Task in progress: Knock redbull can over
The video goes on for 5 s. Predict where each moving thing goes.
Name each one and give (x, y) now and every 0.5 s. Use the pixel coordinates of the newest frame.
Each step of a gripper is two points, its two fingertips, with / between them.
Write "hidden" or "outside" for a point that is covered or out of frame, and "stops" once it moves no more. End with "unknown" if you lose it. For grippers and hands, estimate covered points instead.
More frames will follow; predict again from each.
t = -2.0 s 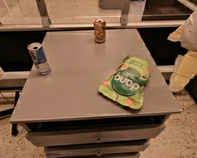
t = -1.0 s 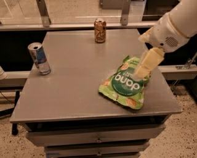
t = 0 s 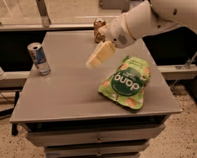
blue and silver Red Bull can: (39, 59) (39, 59) (39, 59) (39, 59) (39, 59) (39, 59) (39, 59) (39, 59) (42, 58) (52, 52) (62, 44)
robot gripper: (88, 66)/(98, 30) (85, 67)/(96, 31) (74, 69)/(88, 33) (63, 67)/(77, 34) (52, 67)/(66, 35) (42, 72)/(55, 41) (34, 77)/(48, 46) (34, 72)/(44, 53) (40, 68)/(47, 55) (50, 62)/(56, 48) (62, 55)/(66, 40)

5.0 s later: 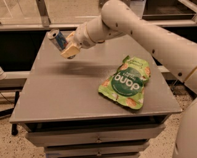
blue and silver Red Bull can: (62, 44) (73, 46) (81, 52) (79, 57) (72, 61) (68, 63) (65, 65) (65, 64) (64, 68) (65, 64) (65, 65)
robot gripper: (62, 55)/(66, 40) (76, 57)/(76, 41) (86, 62)/(83, 46) (84, 67)/(82, 51) (79, 70)/(76, 55) (76, 73)/(72, 55) (77, 81)/(66, 52) (79, 82)/(64, 49) (78, 81)/(64, 47) (80, 80)/(72, 44) (86, 71)/(87, 36)

